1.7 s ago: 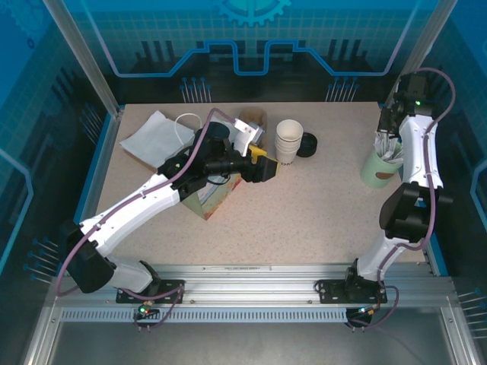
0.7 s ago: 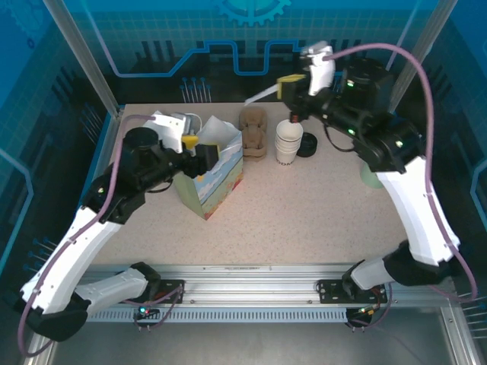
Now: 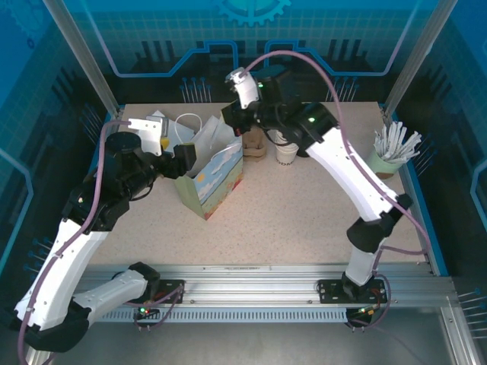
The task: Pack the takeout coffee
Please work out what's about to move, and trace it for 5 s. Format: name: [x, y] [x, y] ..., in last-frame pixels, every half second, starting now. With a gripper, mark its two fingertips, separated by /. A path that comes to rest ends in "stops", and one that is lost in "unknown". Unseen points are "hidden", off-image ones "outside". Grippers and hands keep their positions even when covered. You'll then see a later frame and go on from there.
white paper napkin: [157, 140] [157, 140] [157, 140] [157, 140] [157, 140] [157, 140] [157, 140] [155, 137] [142, 105] [137, 85] [159, 92]
robot's left gripper: [169, 141]/[192, 145] [135, 130]/[158, 125] [140, 141]/[156, 131] [148, 142]/[163, 136] [150, 143]/[161, 140] [152, 143]/[160, 141] [153, 140]/[158, 138] [151, 133]/[151, 133] [131, 101]/[131, 101] [120, 68]/[120, 68] [144, 61]/[144, 61]
robot's right gripper: [223, 113]/[223, 112] [212, 122]/[227, 112] [247, 152]/[269, 133] [264, 149]/[287, 133] [262, 151]/[285, 135] [258, 154]/[280, 139] [257, 154]/[279, 140] [256, 155]/[278, 140] [256, 155]/[278, 141] [224, 142]/[240, 123] [198, 117]/[213, 93]

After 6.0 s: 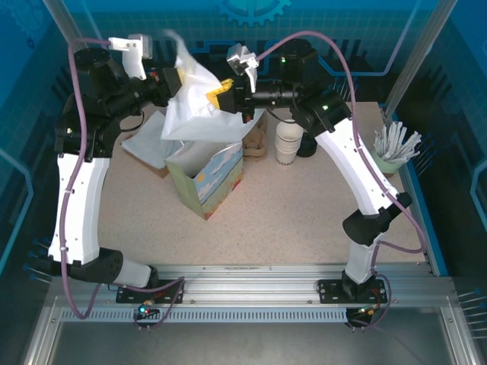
white paper napkin: [204, 105] [213, 103] [223, 100] [217, 99] [202, 99] [192, 109] [191, 113] [194, 112] [192, 116] [192, 123] [209, 130]
robot's left gripper: [175, 71]/[180, 72] [162, 94]/[183, 100] [165, 114]/[182, 120] [179, 101]/[180, 102] [167, 71]/[167, 72] [163, 70]/[163, 70] [164, 72]/[164, 72] [175, 72]/[175, 72] [166, 65]/[166, 65] [172, 78]/[172, 78] [179, 84]/[179, 84]
robot's right gripper: [209, 97]/[209, 97] [227, 78]/[227, 78] [229, 76]/[229, 76] [228, 80]/[228, 80] [245, 125]/[254, 104] [248, 131]/[261, 111] [255, 130]/[270, 112] [257, 130]/[273, 113] [248, 131]/[264, 110] [235, 120]/[244, 91] [232, 105]/[233, 99]

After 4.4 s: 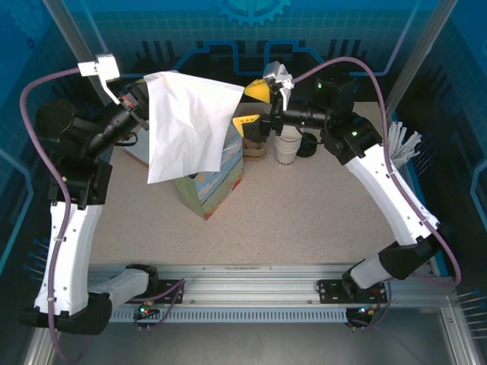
white paper napkin: [189, 122] [206, 129] [223, 136] [240, 143] [246, 137] [250, 134] [253, 133] [221, 118] [193, 113] [189, 123] [191, 133]
robot's left gripper: [170, 76]/[170, 76] [178, 82]/[178, 82] [180, 102]/[188, 107] [171, 101]/[187, 121] [219, 104]/[234, 124] [253, 115]/[272, 130] [254, 122]/[254, 122] [207, 90]/[208, 90] [183, 103]/[183, 103] [186, 117]/[186, 117] [190, 125]/[190, 126]
robot's right gripper: [235, 120]/[246, 93] [231, 106]/[234, 93] [253, 99]/[253, 99] [268, 105]/[268, 105] [262, 96]/[262, 95] [256, 94]/[256, 94] [259, 93]/[259, 92] [276, 106]/[293, 93] [278, 116]/[294, 104] [275, 120]/[290, 108] [273, 124]/[288, 113]

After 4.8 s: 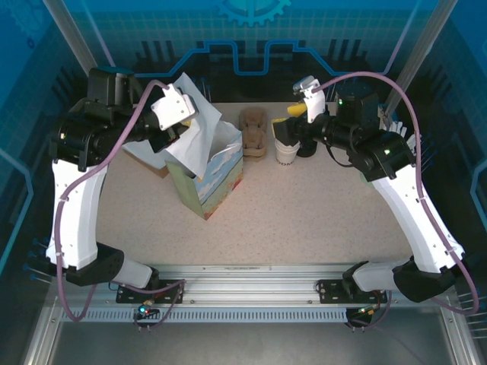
white paper napkin: [191, 128] [192, 141] [197, 141] [197, 138] [199, 144] [211, 137] [202, 143] [207, 142] [208, 142] [210, 143] [212, 146]
robot's left gripper: [188, 120]/[189, 121] [192, 126]/[192, 126] [202, 116]/[202, 116] [201, 113]/[201, 113] [204, 134]/[204, 135] [220, 127]/[220, 127] [208, 130]/[208, 130] [206, 146]/[207, 152] [188, 123]/[202, 139] [198, 129]/[205, 131] [213, 136]/[222, 139]
robot's right gripper: [274, 122]/[289, 111] [271, 126]/[286, 116] [269, 129]/[284, 119] [268, 130]/[283, 121] [267, 133]/[281, 124] [266, 135]/[280, 126] [266, 136]/[280, 127] [265, 138]/[280, 129] [265, 139]/[279, 130] stops

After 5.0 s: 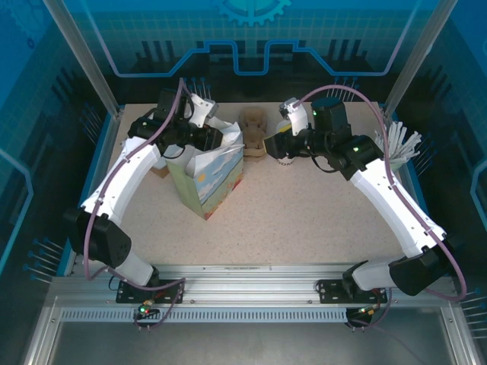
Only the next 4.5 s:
robot's left gripper: [213, 135]/[222, 139] [218, 141]/[227, 144] [207, 126]/[220, 132] [193, 142]/[207, 147] [199, 159]/[201, 160] [181, 139]/[197, 142] [121, 163]/[150, 153] [138, 179]/[163, 171] [150, 172]/[174, 168] [157, 173]/[181, 171]
robot's right gripper: [265, 141]/[279, 133] [265, 143]/[279, 135] [265, 143]/[279, 135] [265, 143]/[279, 135] [264, 144]/[278, 135] [265, 144]/[279, 136] [297, 152]/[327, 142] [328, 168]/[357, 168] [323, 172]/[350, 171] [320, 170]/[346, 168]

